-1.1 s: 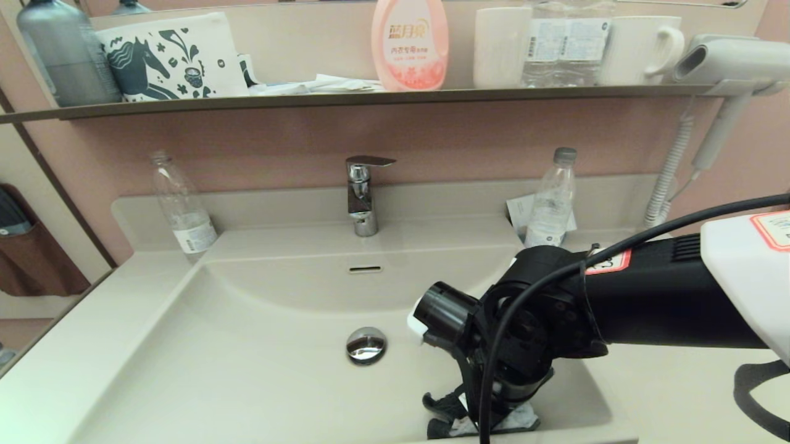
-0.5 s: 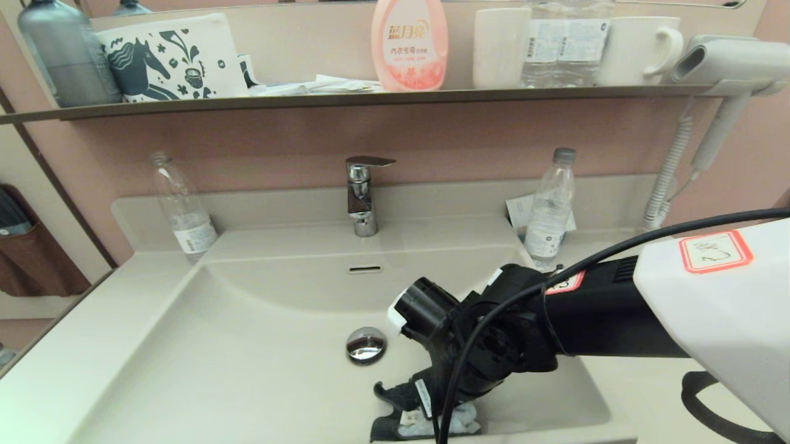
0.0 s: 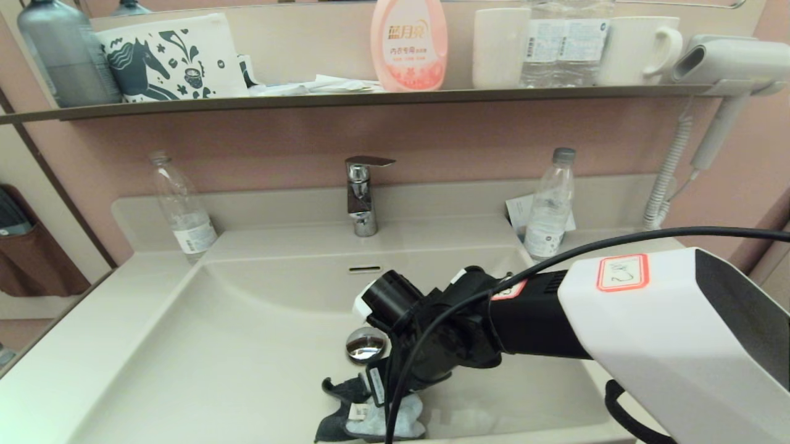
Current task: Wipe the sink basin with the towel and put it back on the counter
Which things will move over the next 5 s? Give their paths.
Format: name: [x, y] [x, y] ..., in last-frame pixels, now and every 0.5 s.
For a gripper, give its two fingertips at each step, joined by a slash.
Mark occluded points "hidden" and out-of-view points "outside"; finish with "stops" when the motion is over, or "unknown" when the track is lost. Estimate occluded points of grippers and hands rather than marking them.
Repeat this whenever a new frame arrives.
grey towel with dark edge: [372, 411] [361, 396] [351, 381] [338, 329] [333, 300] [348, 301] [370, 300] [400, 292] [449, 271] [498, 250] [642, 236]
robot's right gripper: [388, 395]/[392, 393] [343, 370]/[348, 368] [338, 331]/[343, 330] [312, 288]/[317, 286] [330, 268]/[334, 266] [348, 262]/[351, 260] [375, 260]/[378, 258] [397, 268]/[400, 266] [431, 264]/[434, 261] [489, 223]/[493, 221] [644, 185]/[650, 185]

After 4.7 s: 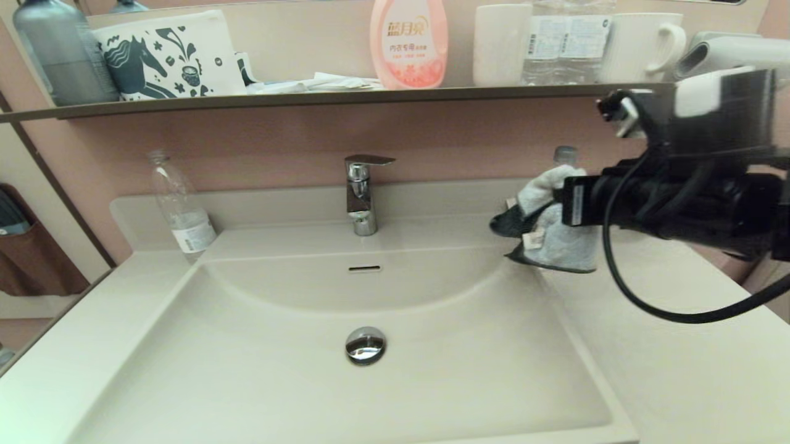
grey towel with dark edge: [551, 224] [709, 250] [693, 333] [680, 338] stops
robot's right gripper: [549, 187]/[554, 187] [713, 210]/[720, 211] [690, 292]/[697, 293] [660, 275]/[707, 284] [678, 247]/[757, 264] [735, 261]/[736, 261] outside outside outside outside outside

